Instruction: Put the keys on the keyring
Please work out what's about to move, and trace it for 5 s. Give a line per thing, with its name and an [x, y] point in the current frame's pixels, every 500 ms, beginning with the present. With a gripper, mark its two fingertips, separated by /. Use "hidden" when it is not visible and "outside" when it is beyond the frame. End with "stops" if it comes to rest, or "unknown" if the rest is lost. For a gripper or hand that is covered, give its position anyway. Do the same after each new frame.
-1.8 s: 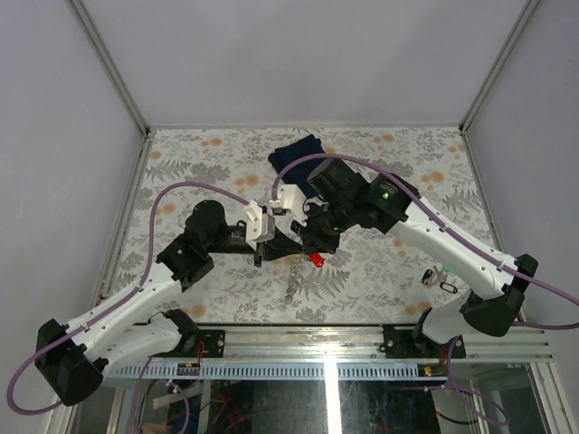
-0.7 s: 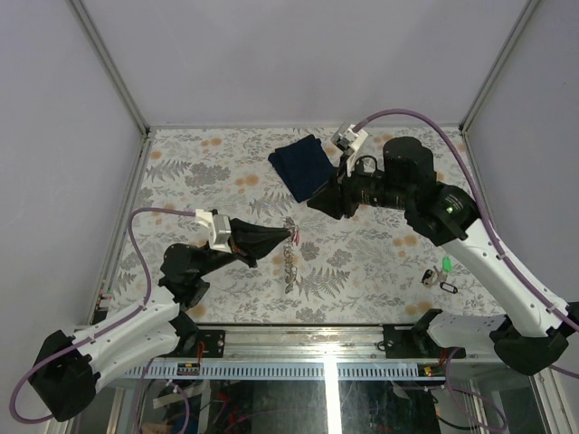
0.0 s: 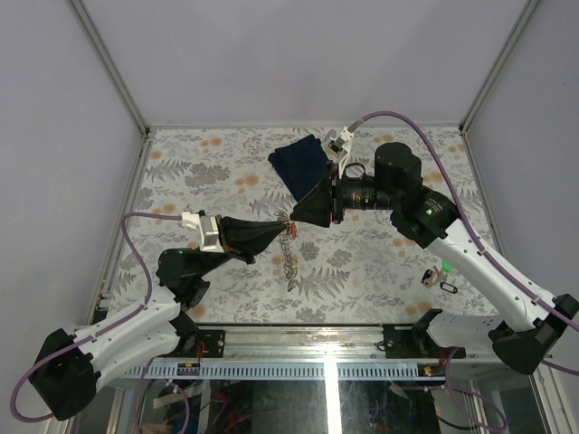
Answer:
robot's right gripper: [290, 215]/[294, 209] [290, 218]/[292, 213] [290, 220]/[290, 220] [291, 219]/[291, 219] [295, 220]/[295, 220] [296, 221]/[296, 221] [297, 222]/[297, 222] [297, 224]/[297, 224] [296, 230]/[297, 227] [309, 228]/[313, 218] [302, 231]/[303, 217]

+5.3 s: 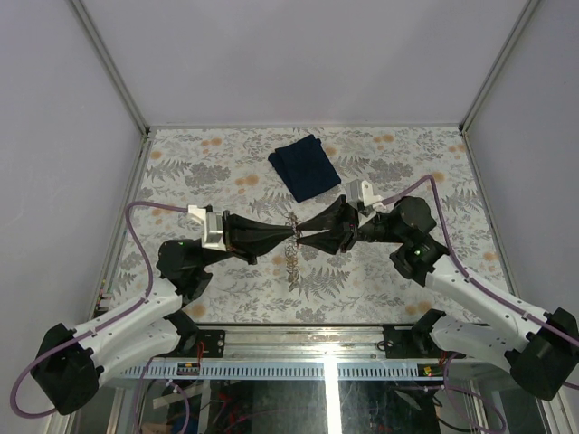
large metal keyring: [292, 250] [292, 252] [295, 252] [303, 251] [316, 248] [309, 257] [305, 253] [307, 253] [310, 256] [306, 258] [302, 253]
key with red tag: [298, 243] [299, 246] [305, 248] [318, 247] [334, 239] [332, 246] stops
robot's left gripper: [293, 227]/[293, 228] [294, 228]/[295, 229] [296, 229]/[296, 229] [293, 220]/[295, 229] [298, 221]/[300, 230] [303, 231]/[304, 240] [307, 234]/[307, 241] [310, 236]/[310, 239] stops
robot's right gripper: [297, 238]/[296, 227] [295, 238]/[295, 232] [294, 235]/[294, 235] [305, 236]/[305, 236] [317, 228]/[317, 228] [315, 235]/[315, 235] [312, 238]/[312, 238] stops

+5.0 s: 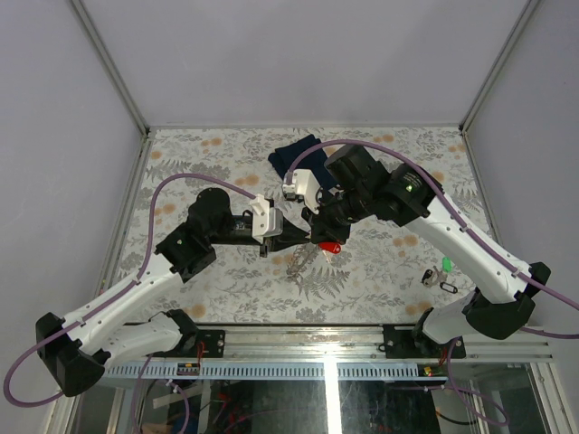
large metal keyring: [302, 252] [305, 256] [308, 257] [310, 252] [301, 254] [290, 238] [293, 233] [291, 235] [296, 236] stops
key with red tag: [329, 250] [330, 250] [327, 249] [313, 246] [308, 241] [299, 223] [300, 223] [300, 225] [302, 227] [305, 227] [307, 228]
robot's left gripper: [311, 237]/[311, 240] [311, 237]/[311, 241] [312, 238]/[312, 238] [310, 242]/[310, 243] [302, 230]/[302, 230] [292, 214]/[292, 215] stops
robot's right gripper: [313, 239]/[313, 239] [313, 239]/[313, 239] [313, 239]/[313, 239] [317, 230]/[321, 219] [321, 205]/[328, 196] [304, 213]/[308, 204] [300, 211]/[303, 203] [297, 212]/[298, 209] [298, 212]/[298, 212] [303, 212]/[303, 212] [302, 213]/[302, 213]

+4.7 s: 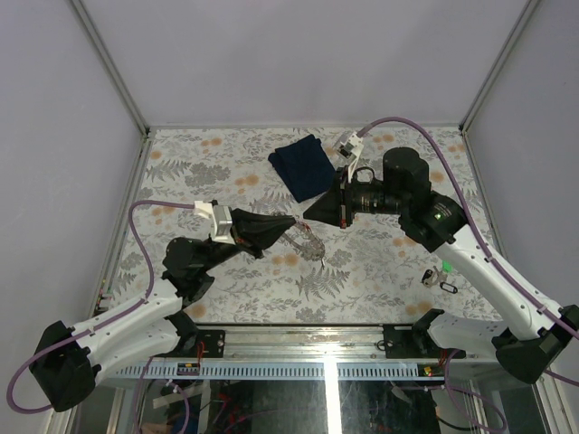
large metal keyring: [299, 237] [296, 235] [296, 241] [303, 251] [305, 255] [304, 252] [309, 244] [306, 257] [312, 257] [309, 265] [301, 268]
key with red tag: [307, 227] [307, 230] [304, 234] [311, 247] [313, 251] [312, 251] [321, 239] [314, 250] [316, 255] [314, 256] [314, 260]
robot's left gripper: [294, 216]/[295, 217] [295, 215]/[295, 215] [298, 218]/[298, 219] [306, 231]/[306, 231] [308, 233]/[308, 234] [309, 233]/[309, 234] [304, 220]/[306, 237] [300, 228]/[302, 240] [297, 233]/[298, 243] [302, 239]/[302, 246] [306, 241]/[307, 247]
robot's right gripper: [304, 213]/[304, 213] [302, 215]/[302, 214] [317, 212]/[320, 203] [318, 232]/[319, 220] [312, 237]/[312, 228] [309, 236]/[309, 236] [316, 226]/[316, 226] [308, 237]/[308, 237] [312, 244]/[312, 244] [310, 247]/[310, 247] [309, 248]/[309, 248]

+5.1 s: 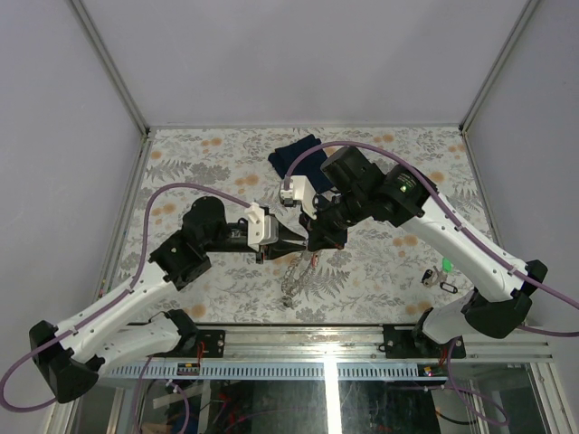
large metal keyring: [299, 269] [302, 267] [304, 265] [304, 263] [299, 255] [291, 247] [293, 249] [295, 247] [298, 242] [308, 242] [310, 254]
key with red tag: [314, 260] [318, 257] [315, 258] [310, 256] [303, 246] [294, 235] [296, 237] [296, 235] [300, 231] [307, 232] [311, 243]
robot's left gripper: [307, 241]/[307, 247] [309, 243]/[309, 248] [309, 246]/[309, 248] [307, 244]/[307, 245] [298, 237]/[299, 238] [290, 226]/[290, 227] [294, 227]/[294, 228] [293, 225]/[293, 225] [297, 219]/[298, 220] [305, 220]/[305, 221] [309, 233]/[310, 234]
robot's right gripper: [309, 248]/[309, 248] [309, 248]/[309, 248] [309, 247]/[309, 247] [308, 244]/[310, 236] [316, 208]/[322, 196] [314, 222]/[320, 210] [327, 210]/[342, 197] [319, 217]/[343, 207] [373, 210]/[401, 221] [381, 222]/[407, 233] [342, 221]/[354, 216]

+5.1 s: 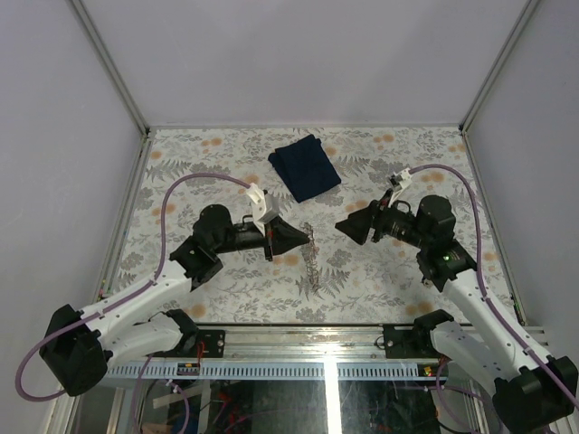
large metal keyring: [310, 256] [305, 258] [309, 253] [318, 253] [320, 252] [326, 254] [321, 257] [312, 257] [302, 255] [295, 254] [299, 256]
key with red tag: [312, 245] [310, 246] [317, 241] [325, 240] [327, 241] [331, 242] [326, 243] [317, 244] [305, 244] [297, 244] [303, 246]
key with green tag: hidden hidden [444, 269] hidden hidden hidden hidden hidden hidden [372, 250] [372, 250]
robot's left gripper: [310, 237]/[310, 237] [308, 236]/[308, 237] [316, 230]/[316, 231] [327, 229]/[327, 229] [327, 230]/[328, 231] [328, 231]/[328, 232] [325, 233]/[325, 234] [312, 234]/[312, 234] [298, 234]/[298, 234] [294, 234]/[294, 234] [308, 233]/[308, 234]
robot's right gripper: [336, 224]/[349, 215] [352, 201]/[376, 199] [417, 214]/[440, 234] [437, 244]/[455, 269] [434, 253]/[452, 277] [433, 259]/[447, 277] [433, 266]/[435, 268] [387, 252]/[387, 252] [331, 242]/[335, 243] [384, 228]/[408, 241] [439, 258]/[457, 283]

